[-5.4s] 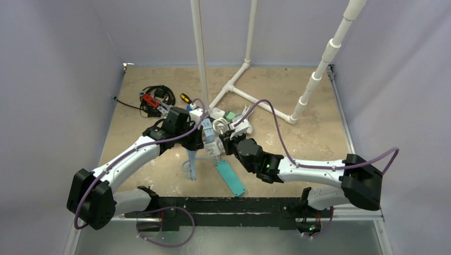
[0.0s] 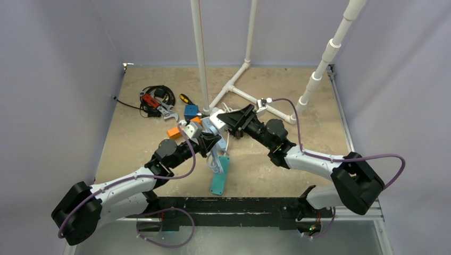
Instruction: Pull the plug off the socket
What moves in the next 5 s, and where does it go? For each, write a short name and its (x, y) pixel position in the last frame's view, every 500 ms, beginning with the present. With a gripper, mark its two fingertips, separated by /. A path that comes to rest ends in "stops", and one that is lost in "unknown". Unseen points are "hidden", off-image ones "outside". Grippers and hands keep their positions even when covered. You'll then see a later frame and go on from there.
white cube adapter plug: (218, 120) (219, 121) (220, 122) (221, 123) (222, 124) (224, 124) (225, 125) (226, 126) (227, 127) stops
light blue coiled cable: (215, 161) (218, 159) (222, 158) (226, 157) (229, 156) (233, 155) (236, 154) (240, 152) (243, 151) (247, 150) (250, 149)
robot's left gripper: (220, 135)/(221, 136) (213, 127)/(226, 140) (226, 128)/(240, 143) (227, 128)/(236, 137) (231, 129)/(237, 134) (234, 129)/(240, 134) (231, 128)/(232, 129) (225, 130)/(234, 141) (221, 129)/(233, 143) (223, 128)/(234, 141) (230, 133)/(235, 139)
robot's right gripper: (218, 115)/(219, 121) (222, 116)/(224, 121) (230, 113)/(233, 117) (233, 113)/(238, 117) (233, 115)/(238, 118) (236, 114)/(242, 118) (234, 119)/(241, 121) (231, 116)/(238, 117) (227, 122)/(234, 121) (226, 123)/(232, 122) (227, 125)/(233, 125)

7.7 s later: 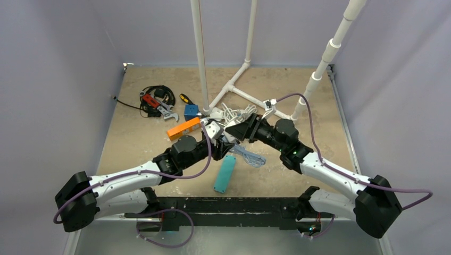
robot's left gripper: (228, 137)/(233, 142) (225, 138)/(231, 144) (221, 140)/(222, 141) (217, 137)/(229, 151) (219, 136)/(230, 150) (226, 138)/(231, 145) (228, 141)/(233, 147) (224, 138)/(229, 143) (233, 154)/(234, 155) (219, 143)/(223, 148) (219, 136)/(230, 151)

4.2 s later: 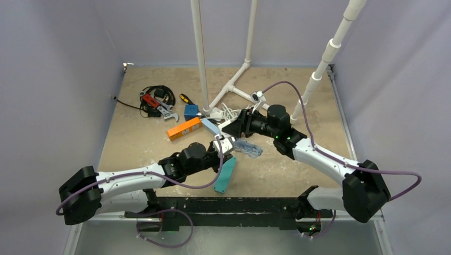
white cube adapter plug: (228, 127) (230, 131) (230, 135) (230, 135) (231, 136) (228, 137) (226, 138) (228, 136) (234, 132) (237, 132) (240, 128)
light blue coiled cable: (247, 148) (247, 151) (247, 155) (246, 157) (246, 159) (243, 161) (240, 164) (245, 161) (253, 153) (256, 146) (253, 142)
robot's left gripper: (232, 155)/(233, 156) (218, 139)/(228, 152) (220, 135)/(230, 150) (226, 141)/(231, 149) (228, 143)/(232, 150) (223, 146)/(228, 152) (222, 144)/(227, 150) (229, 160)/(229, 161) (216, 139)/(229, 153) (224, 124)/(233, 140) (221, 132)/(227, 153)
robot's right gripper: (223, 128)/(230, 126) (225, 130)/(232, 127) (224, 137)/(230, 133) (224, 138)/(229, 134) (223, 138)/(228, 135) (220, 140)/(225, 137) (221, 137)/(227, 135) (222, 135)/(229, 133) (227, 132)/(234, 127) (228, 137)/(232, 128) (232, 127)/(235, 117)

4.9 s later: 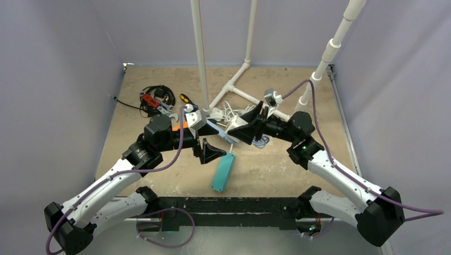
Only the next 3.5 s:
teal power strip: (223, 173) (219, 167) (218, 169) (216, 174) (202, 179) (182, 173) (175, 168) (175, 168)
white cube adapter plug: (237, 127) (248, 129) (252, 132) (252, 135) (233, 143) hidden hidden (235, 142)
light blue power strip: (221, 131) (222, 133) (231, 138) (227, 137) (207, 131) (203, 129) stops
light blue coiled cable: (255, 141) (247, 144) (252, 147) (244, 152) (223, 169) (217, 172) (217, 177) (216, 172)
robot's left gripper: (220, 133)/(226, 152) (226, 124)/(232, 145) (249, 131)/(253, 148) (247, 137)/(249, 146) (232, 148)/(235, 157) (227, 150)/(231, 158) (217, 149)/(229, 165) (219, 139)/(234, 151)
robot's right gripper: (229, 130)/(232, 120) (244, 129)/(243, 120) (250, 132)/(246, 123) (253, 135)/(250, 126) (240, 132)/(250, 128) (243, 139)/(255, 138) (247, 135)/(259, 135) (251, 133)/(264, 134)

